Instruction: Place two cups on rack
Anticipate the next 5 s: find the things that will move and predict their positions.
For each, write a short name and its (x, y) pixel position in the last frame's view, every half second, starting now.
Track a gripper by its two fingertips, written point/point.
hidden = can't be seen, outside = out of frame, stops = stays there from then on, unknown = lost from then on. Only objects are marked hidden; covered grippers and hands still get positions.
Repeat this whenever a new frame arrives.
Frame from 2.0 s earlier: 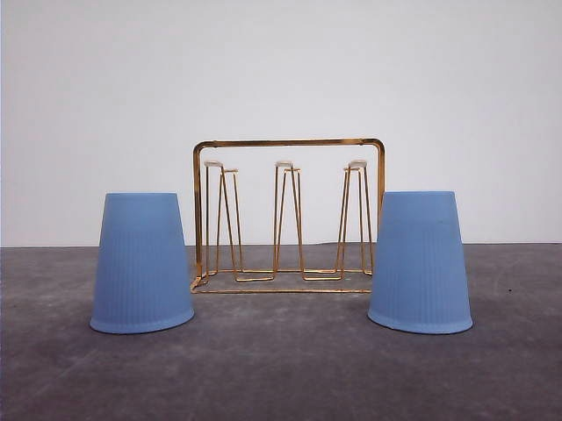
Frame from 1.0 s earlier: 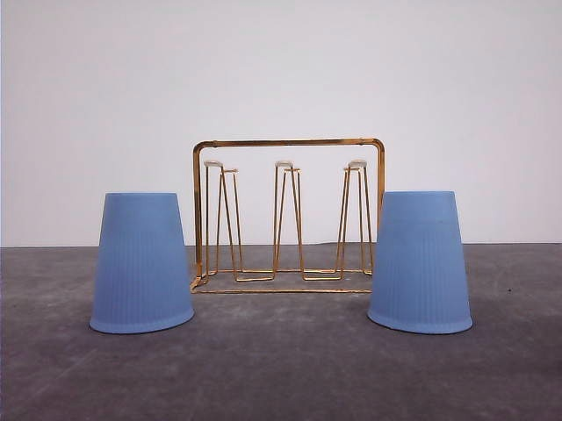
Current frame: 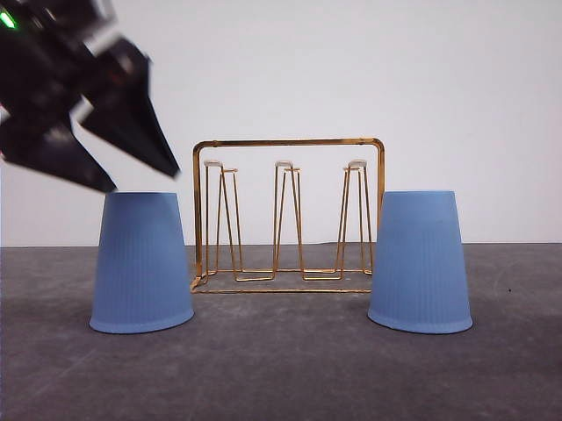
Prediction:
blue ribbed cup: (141, 263) (141, 263) (134, 246) (171, 113) (197, 82) (215, 189) (211, 207) stops
blue ribbed cup: (420, 262) (420, 262) (420, 262) (420, 262) (420, 262) (420, 262) (420, 262) (420, 262) (420, 262) (423, 252) (435, 220)
robot's left gripper: (132, 184)/(176, 169) (145, 258)/(191, 255) (150, 251)/(177, 248) (169, 108)/(194, 100) (201, 96)/(226, 87) (218, 207)/(245, 202) (193, 177)/(226, 168) (107, 155)/(148, 139) (12, 166)/(60, 141) stops
robot's right gripper: outside outside outside outside outside outside outside outside (480, 86)/(517, 108) (382, 218)/(427, 231) (404, 228)/(426, 236)

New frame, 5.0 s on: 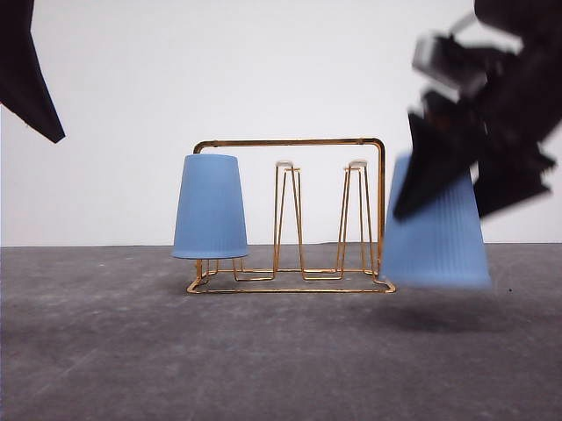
blue ribbed cup: (435, 220) (397, 71) (371, 143) (363, 203) stops
robot's left gripper: (13, 165)/(61, 140) (15, 164)/(63, 139) (21, 160)/(68, 135) (22, 159)/(69, 134) (10, 167)/(59, 142) (11, 167)/(59, 142) (11, 167)/(59, 142) (45, 147)/(45, 147) (47, 144)/(47, 144) outside outside
robot's right gripper: (404, 228)/(426, 236) (372, 74)/(393, 83) (347, 143)/(369, 149) (331, 204)/(374, 213) (363, 117)/(411, 135) (431, 110)/(483, 132) (469, 170)/(527, 196) (496, 180)/(498, 182) stops

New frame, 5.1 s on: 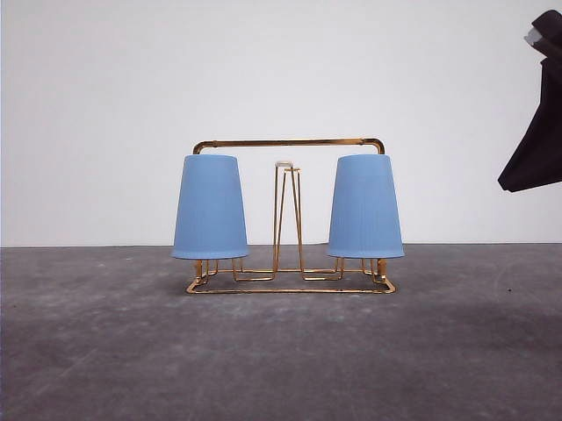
robot's right gripper: (495, 178)/(497, 179) (495, 178)/(497, 179) outside outside stops

